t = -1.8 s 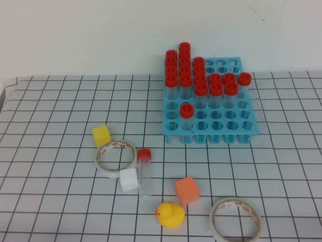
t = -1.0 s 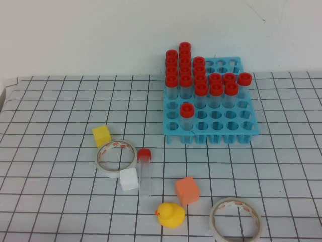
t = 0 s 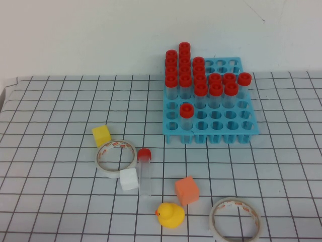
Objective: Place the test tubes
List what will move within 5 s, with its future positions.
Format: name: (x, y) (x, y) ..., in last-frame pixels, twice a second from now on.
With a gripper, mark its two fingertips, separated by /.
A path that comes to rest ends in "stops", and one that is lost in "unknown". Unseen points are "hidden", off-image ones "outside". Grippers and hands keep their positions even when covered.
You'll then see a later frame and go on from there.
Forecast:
left gripper: outside outside (49, 177)/(51, 180) (112, 178)/(116, 183) (122, 176)/(133, 183) (132, 174)/(150, 184) (138, 175)/(160, 186) (141, 176)/(164, 188) (136, 177)/(158, 188) (137, 180)/(157, 190) (139, 182)/(157, 191)

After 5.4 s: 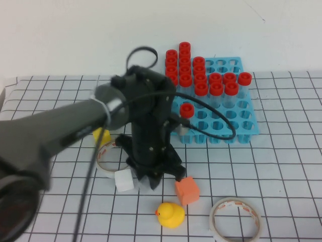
clear test tube with red cap: (147, 168) (145, 155) (164, 148) (198, 146) (228, 160) (219, 174) (212, 186) (214, 193) (215, 200) (217, 203) (217, 202)
left gripper: (139, 180)/(153, 189) (134, 166)/(151, 179) (153, 157)/(173, 170) (188, 150)/(211, 162) (221, 164)/(245, 179) (215, 177)/(238, 192) (210, 189)/(234, 204) (211, 197)/(235, 212) (212, 204)/(236, 220) (212, 208)/(235, 223) (205, 199)/(227, 219)
right gripper: outside outside outside outside (278, 150)/(291, 121) (243, 155)/(252, 124) (214, 163)/(220, 130) (207, 177)/(211, 147) (199, 191)/(202, 164) (200, 193)/(202, 172) (200, 191)/(203, 171)

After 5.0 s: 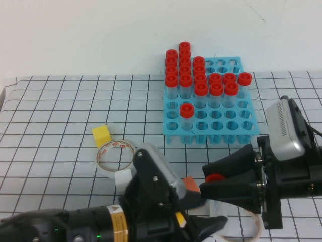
clear test tube with red cap: (217, 202) (246, 157) (269, 127) (280, 115) (281, 117) (277, 105) (252, 82) (248, 86) stops
left gripper: (205, 199)/(227, 219) (116, 171)/(124, 182) (47, 193)/(52, 200) (10, 213)/(16, 219) (11, 212)/(17, 218) stops
right gripper: (200, 191)/(203, 171) (228, 142)/(237, 123) (252, 109)/(267, 92) (263, 94)/(280, 79) (263, 94)/(281, 82) (262, 81)/(280, 73) (245, 61)/(263, 56) (241, 64)/(259, 62) (241, 66)/(259, 65) stops

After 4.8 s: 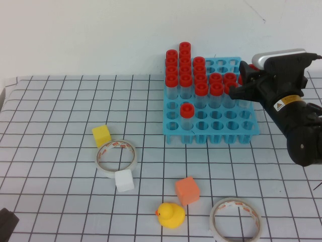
clear test tube with red cap: (248, 87) (248, 88) (247, 92) (246, 98) stops
right gripper: (241, 66)/(259, 65) (242, 66)/(259, 65) (240, 71)/(258, 70) (238, 80)/(257, 79) (251, 52)/(277, 51) outside outside outside outside outside outside

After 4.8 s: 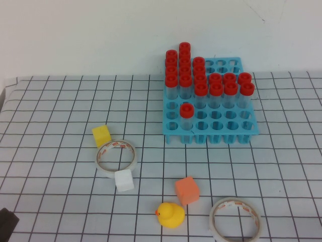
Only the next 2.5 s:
left gripper: (13, 213)/(19, 219) (13, 213)/(19, 219) (7, 226)/(12, 232) outside outside outside

